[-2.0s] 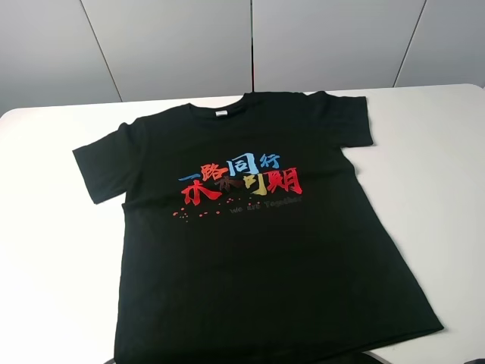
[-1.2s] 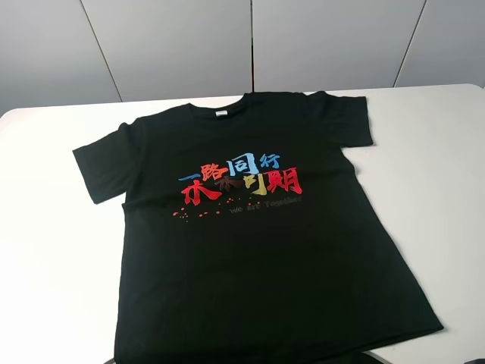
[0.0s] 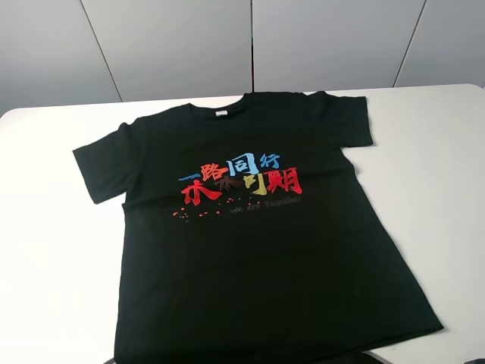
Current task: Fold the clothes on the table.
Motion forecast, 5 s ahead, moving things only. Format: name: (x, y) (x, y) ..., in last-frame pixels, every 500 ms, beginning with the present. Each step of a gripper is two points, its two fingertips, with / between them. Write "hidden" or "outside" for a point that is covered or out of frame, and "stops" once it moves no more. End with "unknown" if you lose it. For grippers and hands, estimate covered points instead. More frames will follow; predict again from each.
left gripper: outside outside (70, 113)/(75, 107) (107, 170)/(113, 165) (135, 187)/(152, 180) (140, 204)/(155, 192) (142, 210)/(155, 197) (142, 212)/(154, 198) (138, 218)/(150, 203) (136, 222)/(147, 208) (136, 223)/(147, 209)
right gripper: outside outside (407, 93)/(399, 85) (381, 146)/(372, 140) (369, 169)/(361, 165) (364, 172)/(356, 168) (362, 174)/(350, 175) (359, 178)/(339, 183) (363, 176)/(343, 182) stops

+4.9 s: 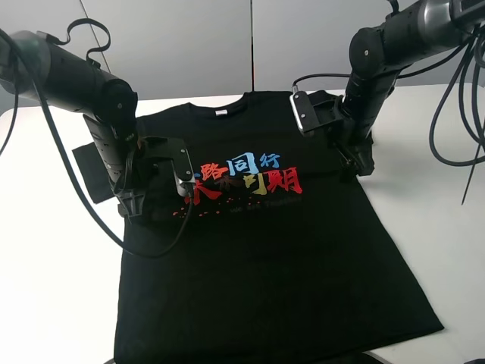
black printed T-shirt: (251, 230) (251, 230) (250, 228) (249, 226) (248, 207) (245, 162) (246, 83) (246, 127) (237, 166) (230, 170) (224, 156)
left gripper: (136, 223)/(147, 209) (136, 223)/(147, 209) (134, 222)/(142, 213) (133, 219)/(137, 215) (136, 190)/(140, 186) (143, 120)/(148, 116) (141, 42)/(146, 37) (132, 138)/(138, 133) (106, 209)/(112, 203) (96, 205)/(103, 199) (106, 177)/(112, 173)
right gripper: (366, 175)/(345, 180) (366, 178)/(346, 182) (366, 181)/(352, 182) (365, 182)/(359, 179) (363, 162)/(357, 159) (361, 112)/(355, 110) (371, 37)/(365, 35) (364, 124)/(357, 121) (367, 189)/(360, 185) (354, 181)/(347, 178) (340, 161)/(333, 158)

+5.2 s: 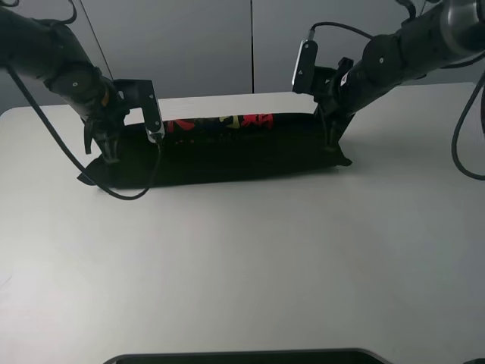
black printed T-shirt: (221, 149) (217, 151) (217, 151) (217, 151) (217, 151) (217, 151) (231, 152) (282, 151) (298, 150) (295, 150) (292, 149)
left gripper: (111, 164)/(116, 160) (126, 174)/(132, 167) (123, 148)/(137, 138) (125, 145)/(145, 144) (121, 158)/(141, 164) (113, 160)/(134, 167) (107, 159)/(130, 168) (105, 158)/(129, 168) (106, 152)/(126, 161) (106, 144)/(123, 151) (107, 136)/(120, 142)
right gripper: (333, 151)/(327, 148) (319, 153)/(312, 148) (329, 109)/(313, 106) (353, 105)/(325, 103) (349, 138)/(319, 132) (329, 147)/(310, 138) (323, 145)/(317, 138) (366, 132)/(362, 126) (368, 124)/(365, 118) (349, 120)/(346, 112) (330, 116)/(327, 107)

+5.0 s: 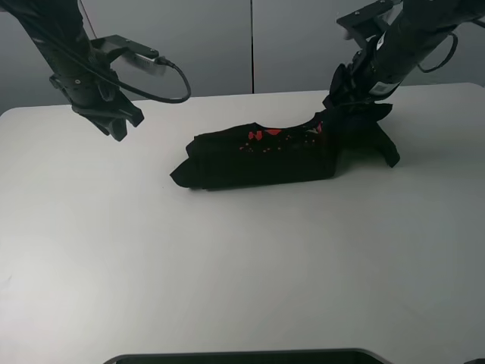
black printed T-shirt: (292, 149) (300, 148) (308, 146) (316, 145) (321, 145) (340, 146) (326, 146) (337, 146) (350, 145) (334, 144) (306, 158)
left gripper: (107, 135)/(120, 141) (119, 138)/(130, 143) (132, 141)/(140, 144) (144, 144)/(150, 146) (145, 145)/(151, 146) (146, 144)/(152, 146) (148, 145)/(154, 146) (148, 144)/(154, 145) (148, 143)/(154, 144) (149, 140)/(155, 141) (149, 139)/(155, 139)
right gripper: (329, 116)/(325, 107) (346, 120)/(342, 111) (363, 123)/(359, 115) (380, 126)/(376, 119) (388, 127)/(379, 116) (414, 131)/(411, 123) (399, 124)/(396, 117) (410, 108)/(407, 100) (425, 91)/(421, 83) (373, 83)/(368, 76) (316, 121)/(310, 116)

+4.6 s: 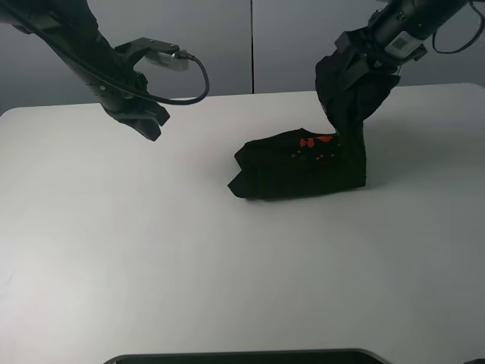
black printed T-shirt: (320, 149) (300, 161) (282, 168) (277, 169) stops
right gripper: (343, 89)/(337, 82) (305, 134)/(299, 129) (281, 140)/(261, 133) (287, 149)/(265, 145) outside outside outside outside outside outside outside

